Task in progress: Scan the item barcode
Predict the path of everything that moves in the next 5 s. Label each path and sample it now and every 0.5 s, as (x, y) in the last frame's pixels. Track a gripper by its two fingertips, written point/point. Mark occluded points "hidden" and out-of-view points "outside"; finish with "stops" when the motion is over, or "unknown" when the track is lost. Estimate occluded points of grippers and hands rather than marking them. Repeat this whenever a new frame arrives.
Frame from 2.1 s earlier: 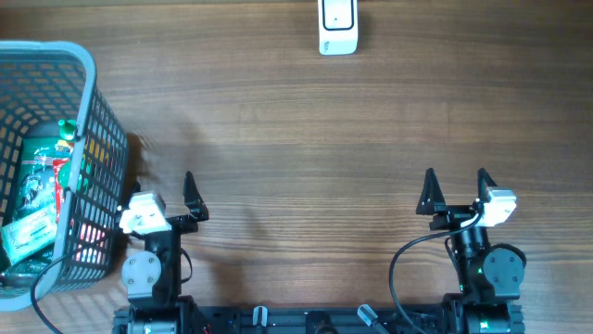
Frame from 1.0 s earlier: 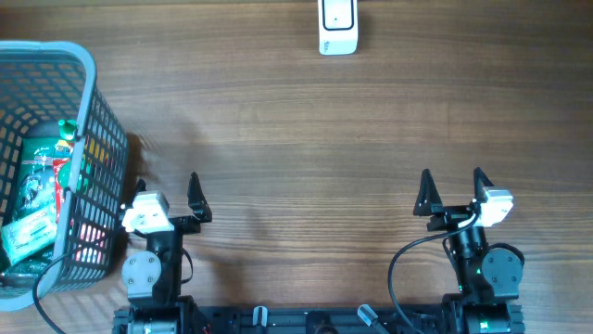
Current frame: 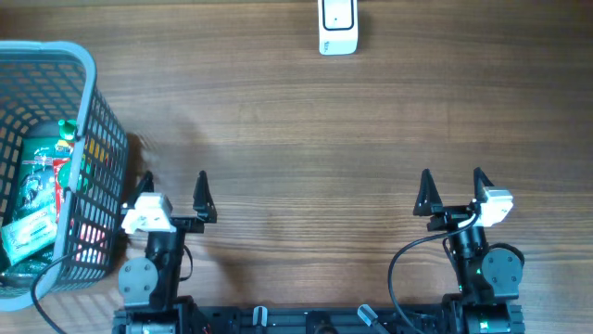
small jar with green lid: (76, 173) (76, 173) hidden hidden (76, 173) (71, 170) (65, 167) (59, 164) (64, 144) (122, 141) (256, 170)
robot's left gripper: (151, 172)/(201, 172) (112, 140)/(175, 142) (92, 89)/(154, 75) outside (38, 209)/(22, 157) (66, 210)/(55, 169) (88, 203)/(83, 164) (91, 204)/(90, 174) (6, 181)/outside (114, 141)/(124, 93) (209, 119)/(235, 86)

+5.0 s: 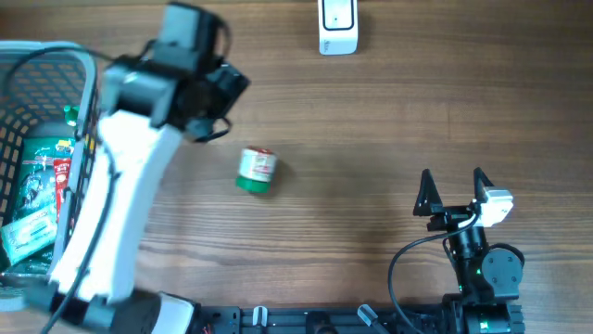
small jar with green lid: (256, 170) (278, 173) (277, 178) (277, 183) (304, 161) (352, 157) (365, 172) stops
robot's left gripper: (209, 119)/(235, 86) (220, 143)/(261, 111) (242, 140)/(287, 150) (264, 168)/(293, 194) (286, 147)/(308, 163) (353, 146)/(374, 162) (360, 155)/(383, 173) (354, 154)/(387, 179) (316, 104)/(362, 129) (256, 84)/(307, 96) (151, 39)/(213, 19)

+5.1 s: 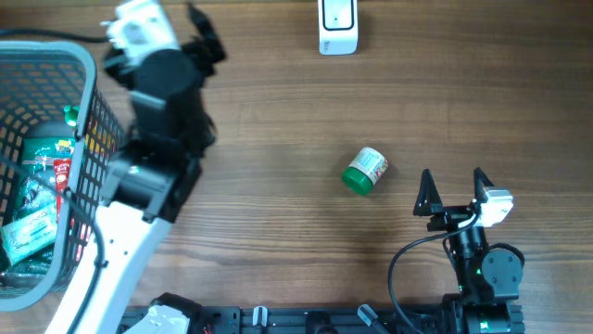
red sauce bottle with yellow label and green cap: (93, 137) (93, 137) (93, 137) (93, 137) (93, 137) (86, 136) (60, 135) (37, 135) (38, 132) (40, 134) (33, 125)
robot's left gripper: (121, 32)/(184, 6) outside/(9, 58) (25, 138)/(34, 87) outside/(4, 51) (50, 133)/(85, 104) (73, 126)/(89, 114) (12, 87)/(38, 74) outside/(10, 72) outside/(15, 110) (20, 154)/(57, 124) (34, 141)/(49, 130)

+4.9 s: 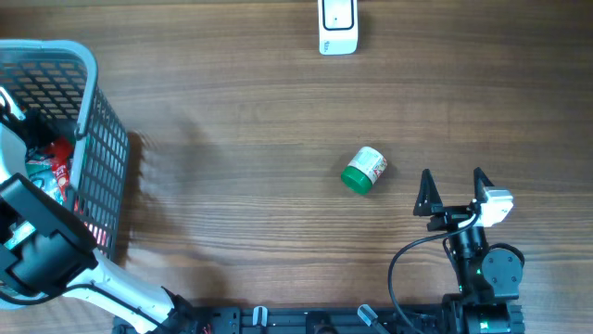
red sauce bottle with yellow label and green cap: (41, 136) (12, 95) (121, 96) (280, 114) (332, 142) (336, 155) stops
robot's left gripper: (36, 141)/(50, 130) outside (135, 51)/(149, 41) (299, 105)/(318, 101) (320, 155)/(340, 153) (317, 164)/(359, 162) (246, 83)/(296, 67) (46, 90)/(79, 36) outside (25, 248)/(7, 208) (53, 252)/(40, 223)

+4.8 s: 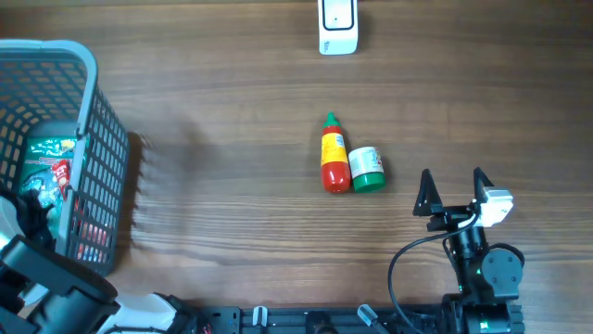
teal wipes packet: (32, 230) (32, 230) (33, 148) (191, 110) (291, 150) (305, 164) stops
robot's left gripper: (49, 254)/(35, 221) (44, 236)/(44, 235) outside (184, 95)/(184, 94) (296, 161)/(297, 161) (276, 179)/(318, 168) (157, 106)/(206, 72) outside outside/(41, 133) (67, 198)/(99, 175) (76, 197)/(91, 185)

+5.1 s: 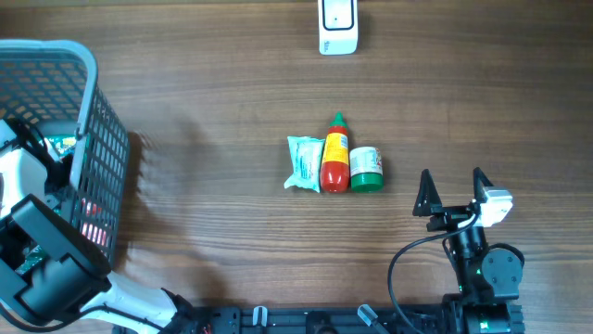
red stick sachet: (73, 188) (28, 154) (100, 61) (240, 121) (279, 160) (279, 177) stops
small red and white packet: (91, 242) (91, 242) (91, 242) hidden (91, 242) (91, 242) hidden (91, 242) (91, 242) (83, 236) (43, 208)
robot's left gripper: (81, 192)/(85, 189) (27, 150)/(27, 150) (111, 68)/(111, 68) (259, 129)/(259, 129) (285, 172)/(285, 172) (262, 177)/(305, 178) (182, 66)/(240, 58) outside (38, 231)/(40, 193) (84, 246)/(90, 214) (80, 226)/(80, 225)

